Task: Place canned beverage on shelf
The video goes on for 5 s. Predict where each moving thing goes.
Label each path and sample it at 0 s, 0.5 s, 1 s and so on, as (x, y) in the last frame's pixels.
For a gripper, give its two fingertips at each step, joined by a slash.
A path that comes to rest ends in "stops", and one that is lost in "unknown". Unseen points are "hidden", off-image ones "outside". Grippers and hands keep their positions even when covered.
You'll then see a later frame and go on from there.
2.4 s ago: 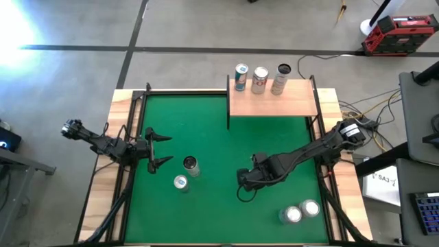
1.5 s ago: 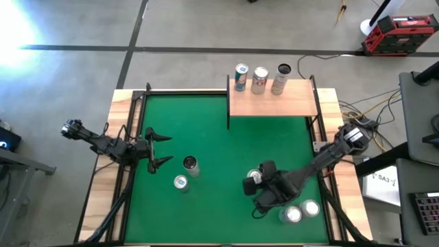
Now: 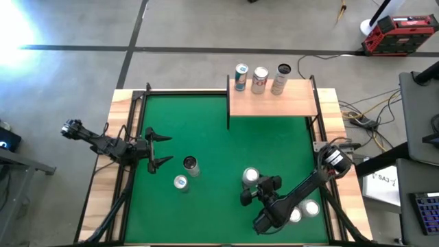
silver and red soda can: (250, 178) (251, 177) (254, 165) (261, 135) (272, 110) (289, 99) (299, 90) (303, 85) stops
robot's right gripper: (242, 183)/(257, 176) (243, 180)/(254, 175) (250, 170)/(262, 167) (254, 136)/(267, 136) (266, 108)/(279, 111) (282, 96)/(295, 101) (294, 86)/(307, 93) (296, 81)/(308, 88) (296, 79)/(307, 88) stops

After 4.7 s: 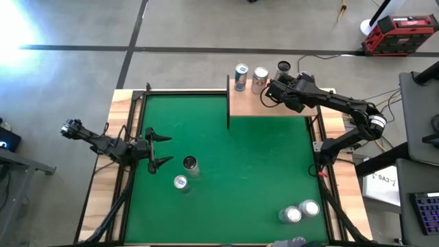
robot's right gripper: (294, 79)/(305, 87) (293, 79)/(306, 86) (291, 82)/(306, 89) (288, 90)/(304, 97) (288, 93)/(305, 100) (288, 95)/(303, 101) (293, 96)/(304, 100) (293, 95)/(304, 98) (294, 94)/(302, 97) (295, 92)/(303, 94) (295, 90)/(303, 92)

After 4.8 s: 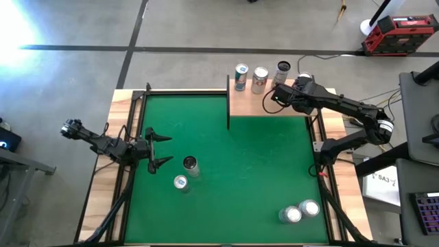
robot's right gripper: (294, 91)/(302, 93) (295, 88)/(303, 90) (295, 85)/(303, 87) (295, 84)/(304, 86) (293, 87)/(301, 89) (288, 111)/(296, 111) (284, 141)/(292, 141) (294, 176)/(303, 177) (300, 196)/(313, 201) (302, 205)/(321, 217) (302, 206)/(320, 217)

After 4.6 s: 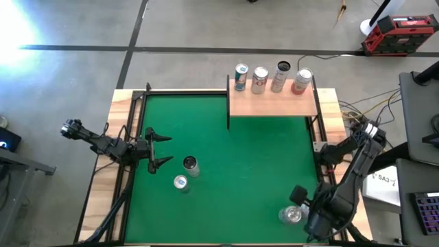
silver and red soda can: (308, 209) (308, 209) (308, 209) (308, 209) (308, 207) (305, 195) (287, 161) (272, 139) (262, 133) (257, 133) (256, 134)
robot's right gripper: (302, 206)/(321, 218) (303, 206)/(322, 217) (304, 205)/(323, 216) (303, 205)/(321, 215) (302, 205)/(316, 213) (298, 192)/(311, 199) (281, 160)/(294, 163) (262, 143)/(276, 143) (251, 139)/(264, 138) (247, 141)/(260, 139) (245, 141)/(259, 139)

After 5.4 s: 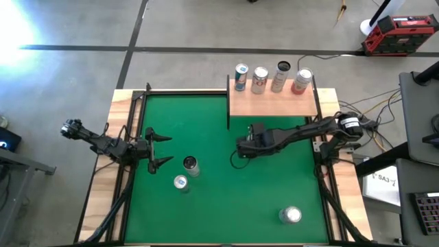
silver and red soda can: (255, 136) (254, 143) (254, 143) (254, 143) (254, 143) (253, 143) (254, 139) (261, 130) (279, 114) (292, 105) (298, 101)
robot's right gripper: (243, 139)/(260, 137) (247, 140)/(264, 139) (246, 145)/(263, 143) (247, 147)/(263, 143) (243, 144)/(259, 141) (245, 143)/(256, 142) (247, 140)/(259, 140) (252, 131)/(267, 131) (270, 111)/(284, 113) (286, 101)/(300, 106) (291, 97)/(304, 102)

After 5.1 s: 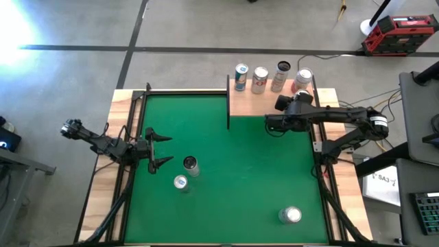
robot's right gripper: (292, 98)/(305, 103) (294, 97)/(307, 103) (292, 96)/(308, 104) (292, 102)/(307, 111) (287, 99)/(303, 108) (289, 100)/(304, 110) (290, 99)/(305, 109) (293, 100)/(303, 107) (291, 99)/(303, 105) (281, 99)/(294, 103) (273, 101)/(286, 102)

